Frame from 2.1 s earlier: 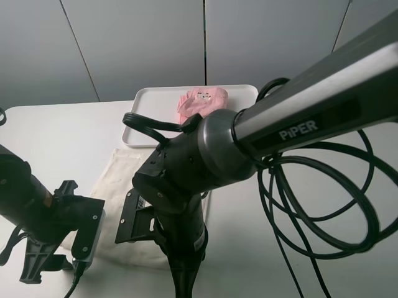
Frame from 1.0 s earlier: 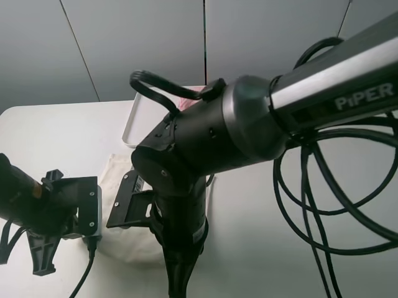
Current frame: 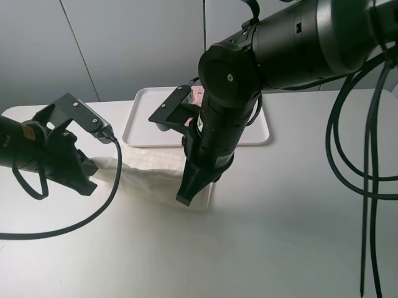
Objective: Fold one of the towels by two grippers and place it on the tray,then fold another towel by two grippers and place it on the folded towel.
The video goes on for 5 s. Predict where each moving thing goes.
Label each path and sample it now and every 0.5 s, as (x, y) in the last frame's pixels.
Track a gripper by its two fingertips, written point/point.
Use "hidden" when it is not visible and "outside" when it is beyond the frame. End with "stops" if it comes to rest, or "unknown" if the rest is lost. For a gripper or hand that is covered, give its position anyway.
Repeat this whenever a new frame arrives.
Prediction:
left gripper: (96, 168)/(97, 165) (98, 160)/(100, 157) (105, 155)/(113, 152) (81, 154)/(109, 155) (73, 159)/(105, 163) (74, 168)/(105, 173) stops
right gripper: (198, 179)/(200, 176) (197, 169)/(199, 165) (198, 169)/(207, 158) (200, 186)/(230, 159) (206, 197)/(243, 169) (205, 202)/(244, 176) (196, 192)/(238, 174) (186, 183)/(230, 174) (184, 191)/(227, 185) (186, 192)/(212, 187) (189, 192)/(197, 189)

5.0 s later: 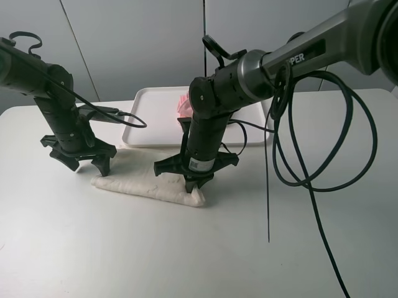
cream towel: (151, 176) (147, 174) (136, 171) (126, 172) (123, 171) (123, 171) (119, 171) (115, 171) (112, 170) stops
left gripper: (75, 171)/(105, 175) (75, 171)/(105, 175) (75, 171)/(105, 175) (75, 171)/(105, 175) (75, 171)/(105, 175) (75, 171)/(105, 175) (65, 162)/(97, 168) (64, 132)/(95, 139) (63, 120)/(95, 127) stops
right gripper: (189, 192)/(197, 189) (184, 182)/(191, 179) (164, 169)/(172, 166) (137, 166)/(145, 166) (124, 164)/(132, 165) (121, 166)/(129, 167) (122, 166)/(129, 167) (115, 164)/(125, 167) (84, 156)/(113, 163) (81, 149)/(120, 158) (113, 162)/(150, 171)

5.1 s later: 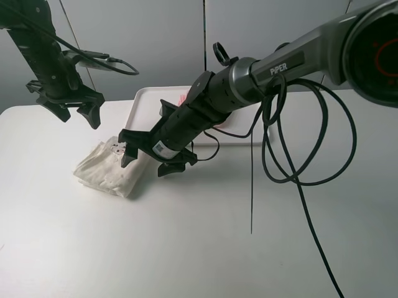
cream towel: (113, 168) (113, 168) (110, 168) (116, 153) (140, 99) (171, 74) (186, 93) (194, 103) stops
left gripper: (65, 122)/(96, 129) (65, 122)/(96, 129) (65, 121)/(95, 129) (65, 123)/(94, 129) (67, 123)/(95, 125) (68, 122)/(96, 125) (67, 123)/(96, 126) (67, 123)/(96, 126) (61, 111)/(91, 113) outside outside
right gripper: (123, 167)/(159, 176) (126, 168)/(149, 175) (127, 168)/(139, 171) (133, 149)/(139, 147) (154, 94)/(161, 92) (185, 69)/(191, 69) (198, 90)/(205, 90) (198, 97)/(217, 100) (204, 65)/(241, 67) outside outside

